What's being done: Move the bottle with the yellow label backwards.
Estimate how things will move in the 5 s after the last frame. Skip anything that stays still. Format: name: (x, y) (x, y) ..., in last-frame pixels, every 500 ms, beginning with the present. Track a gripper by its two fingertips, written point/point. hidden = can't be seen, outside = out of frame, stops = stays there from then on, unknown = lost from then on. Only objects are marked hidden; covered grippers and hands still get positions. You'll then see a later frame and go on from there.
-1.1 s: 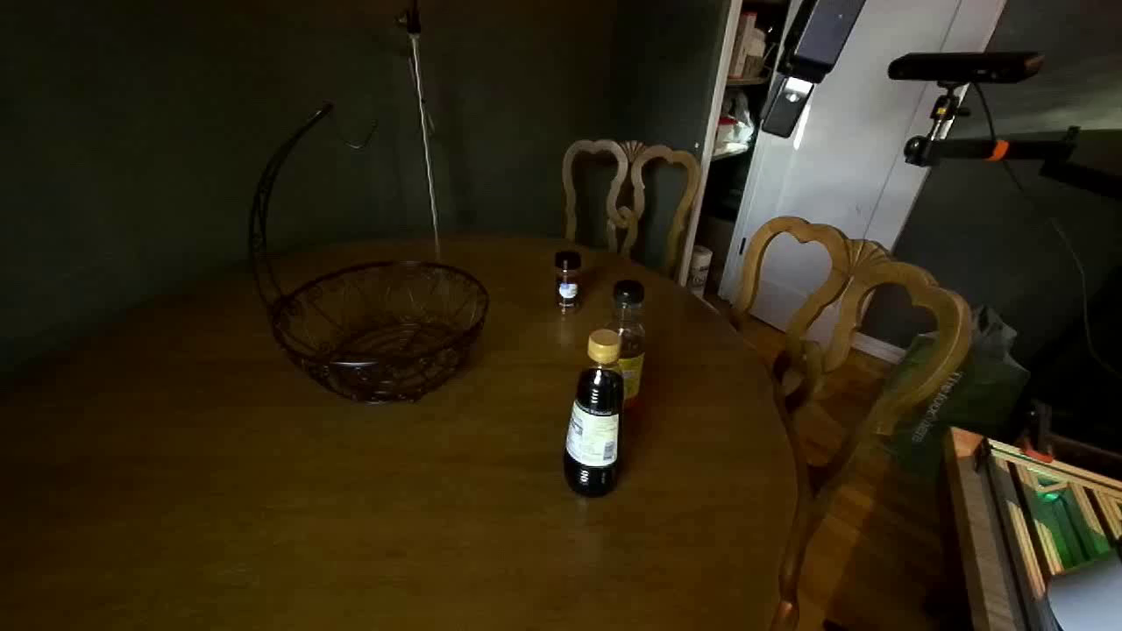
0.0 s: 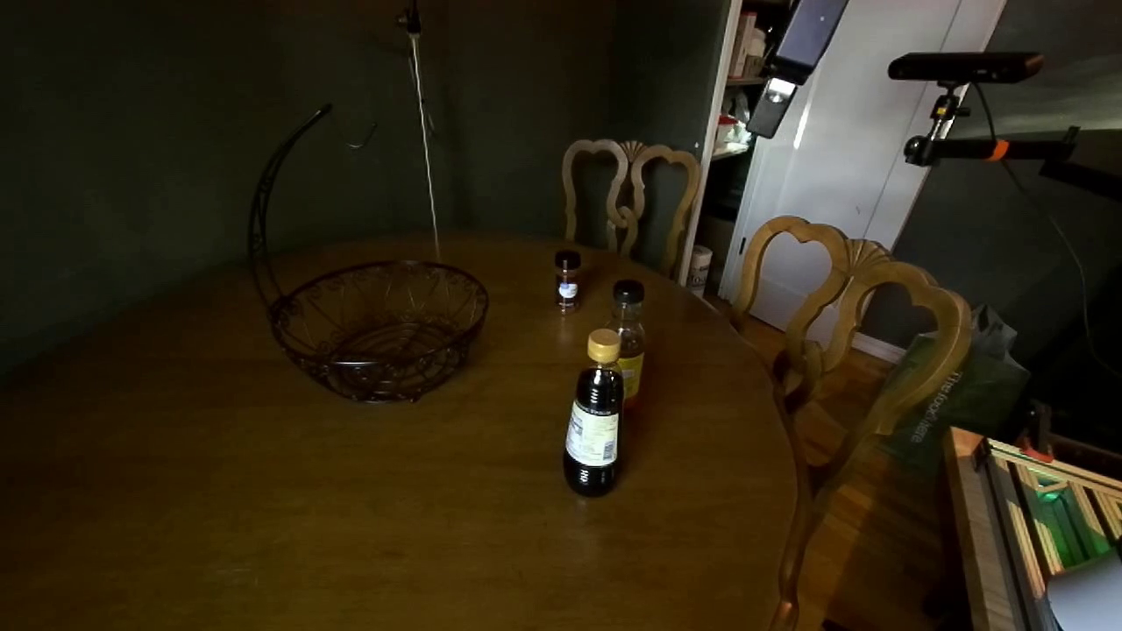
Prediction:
bottle with yellow label and black cap: (624, 349) (624, 349) (624, 349) (624, 349) (624, 349) (624, 349) (625, 341) (627, 312) (592, 259) (578, 265) (553, 267)
gripper: (759, 126)/(757, 138) (691, 207)/(657, 230) (699, 256)/(656, 286) (682, 280)/(636, 307) (665, 293)/(626, 311) (651, 299)/(617, 311) (647, 297)/(610, 310) (650, 269)/(624, 277) (613, 195)/(586, 199) (605, 213)/(579, 217) (562, 222)/(536, 226)

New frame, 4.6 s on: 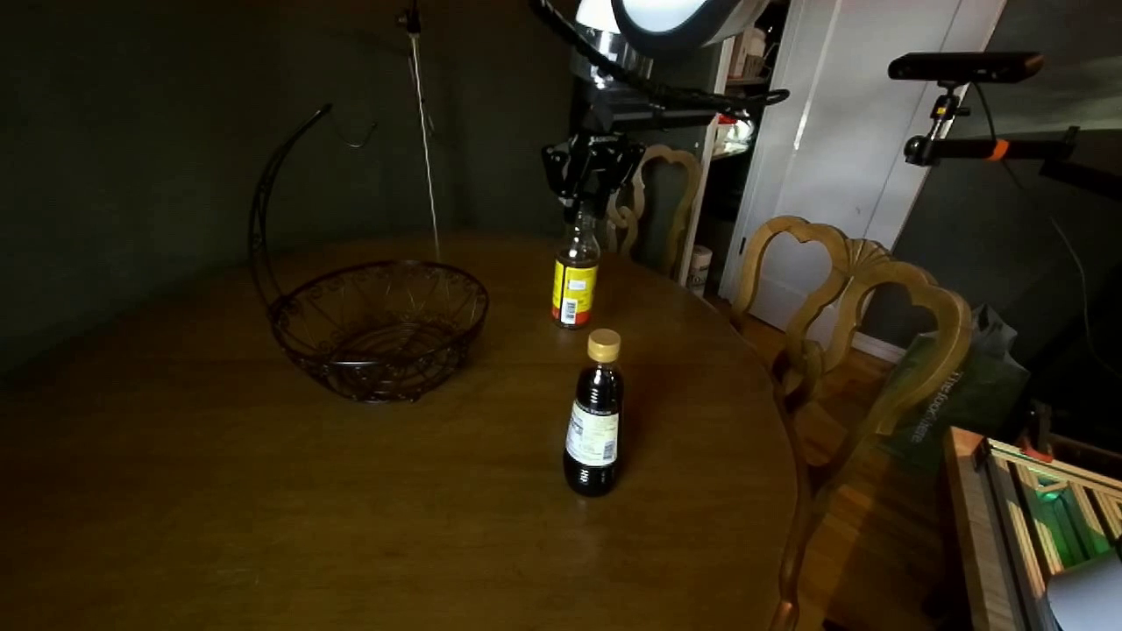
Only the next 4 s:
bottle with yellow label and black cap: (577, 268) (547, 266) (520, 265) (518, 271) stops
gripper: (598, 217)/(572, 222) (555, 222)/(530, 226) (537, 219)/(513, 223) (532, 229)/(508, 231) (534, 233)/(504, 235) (537, 208)/(485, 210) (518, 176)/(464, 172) (566, 133)/(507, 129) (652, 85)/(595, 86)

